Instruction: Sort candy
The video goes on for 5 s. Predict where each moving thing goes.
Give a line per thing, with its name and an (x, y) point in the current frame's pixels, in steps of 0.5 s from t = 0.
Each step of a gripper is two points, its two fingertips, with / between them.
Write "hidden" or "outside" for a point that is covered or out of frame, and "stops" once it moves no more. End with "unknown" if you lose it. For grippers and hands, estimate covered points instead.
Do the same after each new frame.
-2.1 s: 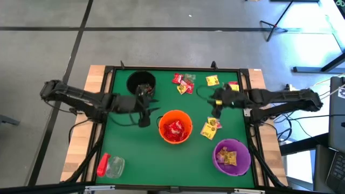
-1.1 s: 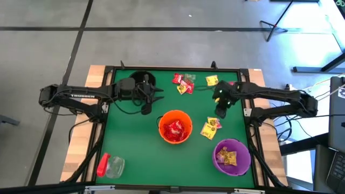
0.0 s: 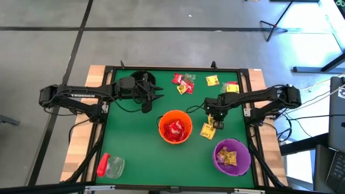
yellow and pink candy packet: (214, 122) (218, 112) (226, 128) (229, 149) (225, 156) (222, 158) stops
yellow candy packet: (208, 131) (207, 131) (207, 131) (207, 131) (207, 131) (207, 131) (207, 131) (207, 131) (207, 131) (208, 127) (209, 123)
robot's right gripper: (215, 120)/(215, 120) (220, 112)/(220, 111) (228, 128)/(228, 128) (234, 152)/(234, 152) (232, 153)/(231, 148) (216, 134)/(216, 128) (207, 130)/(208, 121) (202, 126)/(203, 117) (209, 129)/(210, 121) (209, 127)/(210, 119) (209, 121)/(210, 112)

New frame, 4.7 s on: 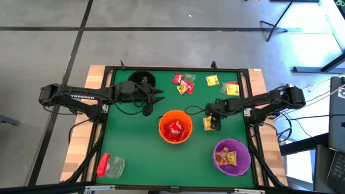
yellow candy packet: (209, 123) (209, 123) (210, 121) (212, 116) (217, 118) (223, 134) (222, 145) (221, 157) (221, 161) stops
robot's right gripper: (211, 121)/(213, 113) (208, 123)/(209, 115) (211, 123)/(212, 116) (212, 116)/(212, 115) (216, 114)/(216, 114) (228, 138)/(228, 138) (232, 150)/(232, 147) (228, 133)/(229, 126) (218, 116)/(220, 109) (225, 91)/(229, 87) (230, 90)/(234, 87)

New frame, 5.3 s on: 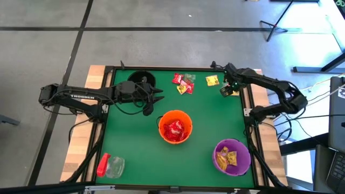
yellow candy packet: (233, 89) (233, 89) (233, 91) (233, 92) (227, 97) (221, 102) (220, 110) (222, 122) (225, 134) (229, 146) (233, 158)
robot's right gripper: (229, 91)/(234, 89) (230, 94)/(235, 91) (228, 97)/(233, 93) (226, 96)/(235, 91) (218, 103)/(225, 100) (219, 107)/(223, 103) (218, 107)/(218, 107) (221, 118)/(221, 118) (234, 153)/(234, 152) (234, 159)/(234, 154) (211, 121)/(213, 116)

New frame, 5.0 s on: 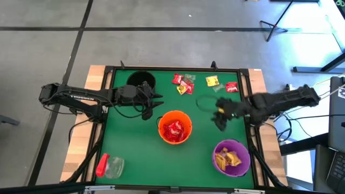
red candy packet: (232, 87) (232, 87) (232, 87) (232, 87) (232, 87) (232, 87) (232, 87) hidden hidden hidden (220, 94)
robot's left gripper: (163, 97)/(164, 102) (163, 97)/(164, 102) (163, 97)/(164, 102) (163, 97)/(164, 103) (163, 102)/(164, 107) (163, 105)/(163, 110) stops
robot's right gripper: (211, 121)/(213, 116) (220, 93)/(225, 91) (224, 91)/(230, 89) (224, 88)/(233, 86) (226, 90)/(234, 88) (226, 94)/(231, 92) (217, 97)/(222, 95) (218, 92)/(223, 94) (228, 88)/(233, 90) (229, 85)/(234, 87) (223, 91)/(228, 92)

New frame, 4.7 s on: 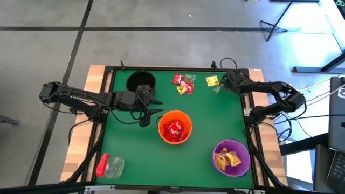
red candy packet: hidden (220, 94) (220, 98) (216, 100) (195, 108) (180, 122) (176, 128) stops
clear candy wrapper: (219, 88) (210, 91) (209, 91) (209, 92) (209, 92) (209, 92) hidden hidden hidden hidden (184, 92)
robot's left gripper: (163, 104)/(163, 110) (163, 104)/(163, 110) (163, 104)/(164, 110) (163, 104)/(164, 109) (163, 98)/(164, 103) (163, 97)/(164, 103) stops
robot's right gripper: (229, 87)/(234, 89) (219, 96)/(224, 96) (218, 102)/(222, 101) (220, 101)/(220, 101) (192, 109)/(192, 108) (182, 122)/(183, 121) (186, 118)/(187, 110) (202, 96)/(208, 92) (206, 94)/(212, 92) (206, 95)/(209, 94) (198, 93)/(199, 92)

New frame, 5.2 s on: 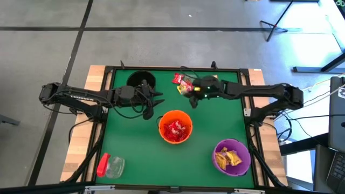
clear candy wrapper: (184, 92) (175, 95) (172, 97) (172, 97) (167, 94) (155, 85) (147, 80) hidden hidden hidden hidden
robot's left gripper: (163, 95)/(164, 100) (166, 99)/(166, 105) (169, 93)/(170, 102) (171, 96)/(172, 101) (171, 98)/(171, 98) (162, 86)/(162, 86) (146, 80)/(146, 80) (145, 79)/(149, 82) (153, 76)/(157, 80) (161, 82)/(163, 88) (161, 82)/(163, 88)
robot's right gripper: (185, 95)/(185, 95) (174, 99)/(174, 98) (172, 101)/(172, 100) (172, 101)/(172, 100) (172, 102)/(173, 100) (179, 102)/(182, 92) (180, 100)/(184, 92) (183, 98)/(188, 90) (188, 91)/(195, 86) (181, 89)/(188, 86) (183, 90)/(186, 88)

